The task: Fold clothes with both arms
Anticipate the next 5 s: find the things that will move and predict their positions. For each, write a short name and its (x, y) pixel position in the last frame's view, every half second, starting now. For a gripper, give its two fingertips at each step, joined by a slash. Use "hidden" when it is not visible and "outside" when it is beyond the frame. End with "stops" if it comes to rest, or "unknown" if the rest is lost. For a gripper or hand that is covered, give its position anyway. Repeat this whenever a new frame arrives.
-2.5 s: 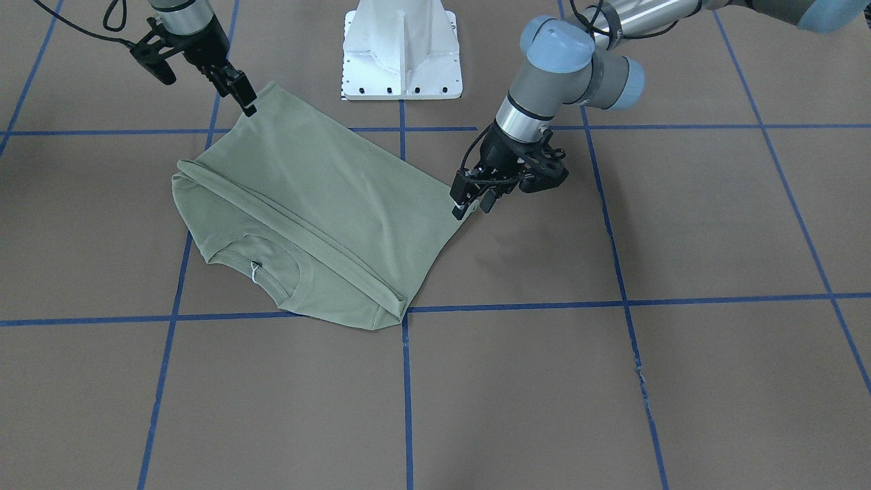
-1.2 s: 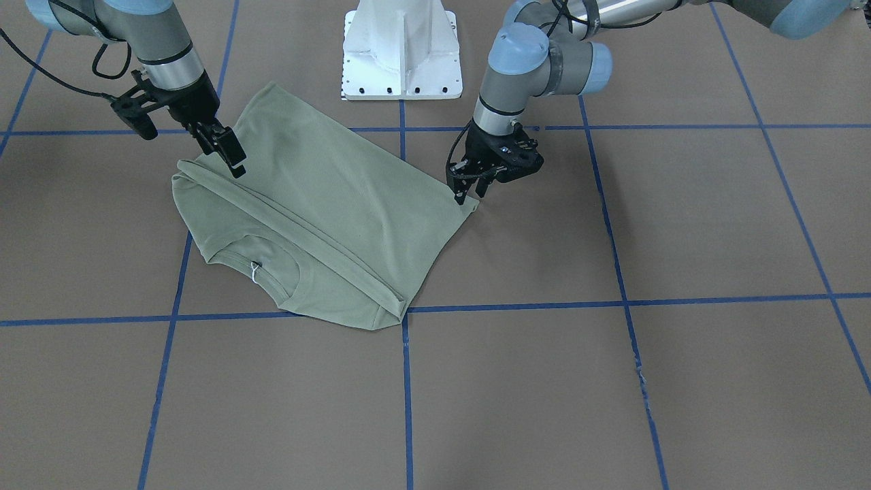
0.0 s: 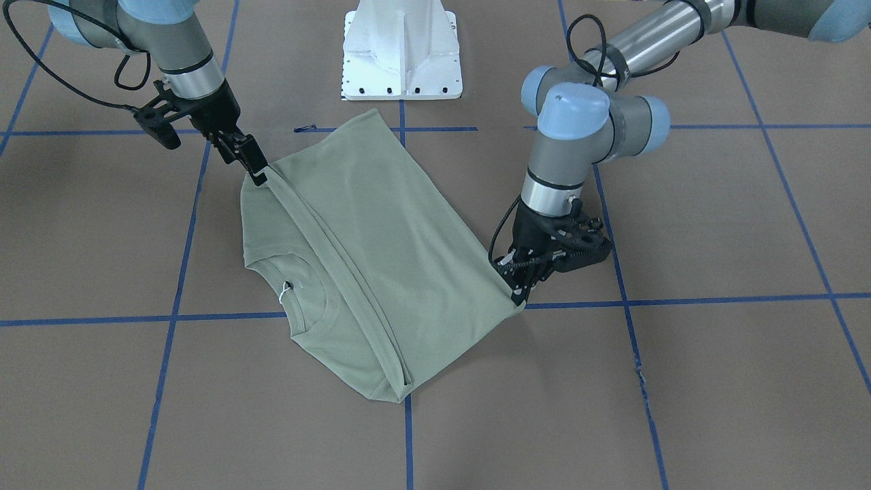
olive green T-shirt: (373, 259) (388, 291) (398, 313) (399, 313) (399, 313) (399, 313) (399, 313) (399, 313) (399, 313) (397, 312) (392, 310)
robot's left gripper: (518, 299)/(517, 299) (510, 410)/(508, 411) (519, 424)/(511, 426) (533, 344)/(508, 347) (540, 316)/(514, 318) (539, 313)/(512, 316) stops
robot's right gripper: (262, 184)/(234, 164) (276, 195)/(248, 177) (287, 197)/(258, 180) (329, 203)/(288, 192) (359, 191)/(314, 192) (356, 182)/(331, 189) (355, 174)/(333, 183) (353, 179)/(339, 184) (343, 185)/(342, 186) (314, 189)/(313, 190) (305, 176)/(304, 177)

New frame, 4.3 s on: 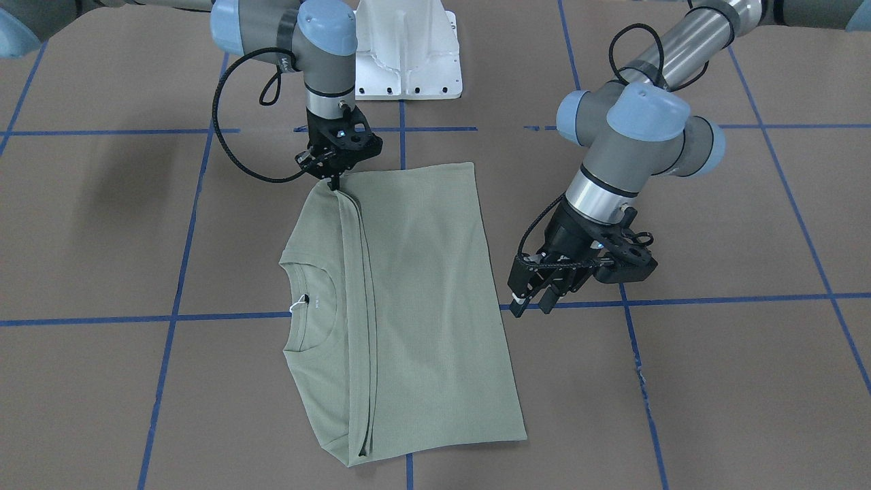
robot's left gripper: (542, 312)/(515, 314) (540, 309)/(513, 312) (540, 309)/(513, 311) (540, 309)/(513, 312) (540, 309)/(513, 312) (540, 308)/(513, 311) (539, 308)/(513, 311) (540, 308)/(513, 311) (540, 308)/(513, 311) (542, 307)/(516, 311) (526, 280)/(502, 283)
robot's right gripper: (331, 189)/(331, 189) (303, 181)/(303, 181) (306, 175)/(305, 176) (321, 183)/(294, 185) (328, 191)/(302, 183) (335, 198)/(314, 186) (327, 198)/(303, 184) (329, 194)/(305, 179) (330, 193)/(309, 180) (323, 188)/(321, 187) (326, 181)/(324, 179)

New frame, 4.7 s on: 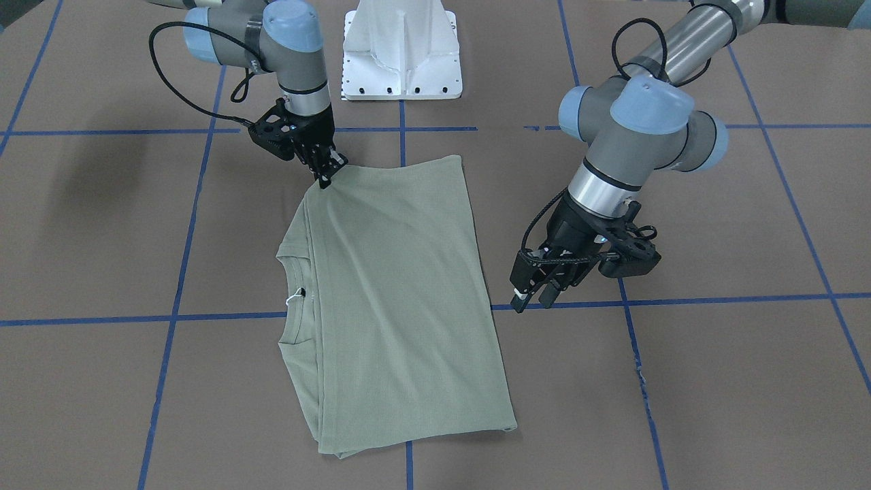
olive green T-shirt: (391, 310) (389, 302) (387, 293) (386, 291) (386, 290) (386, 289) (386, 278) (385, 233) (382, 219) (381, 220) (385, 243)
robot's left gripper: (543, 306)/(516, 309) (499, 238)/(477, 241) (467, 171)/(447, 176) (465, 155)/(447, 160) (466, 154)/(450, 159) (461, 157)/(457, 159) (468, 143)/(467, 144) (464, 94)/(463, 94) (453, 64)/(453, 64) (467, 162)/(466, 163) (479, 234)/(478, 235)
robot's right gripper: (325, 187)/(322, 186) (326, 171)/(324, 170) (328, 159)/(326, 157) (327, 158)/(325, 157) (327, 158)/(324, 156) (327, 157)/(325, 155) (328, 154)/(326, 153) (324, 103)/(322, 101) (311, 90)/(308, 89) (315, 169)/(312, 167) (317, 253)/(314, 251)

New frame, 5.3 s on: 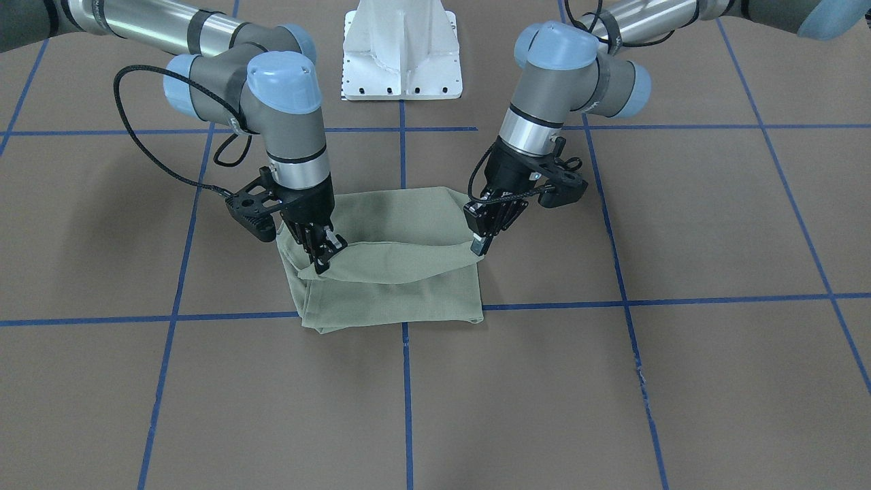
robot's left gripper: (478, 254)/(477, 254) (490, 313)/(489, 313) (540, 349)/(518, 354) (634, 329)/(609, 327) (810, 297)/(779, 290) outside outside outside outside stops
robot's right gripper: (322, 271)/(319, 269) (312, 319)/(294, 309) (257, 363)/(204, 350) (116, 355)/(55, 348) outside outside outside outside stops

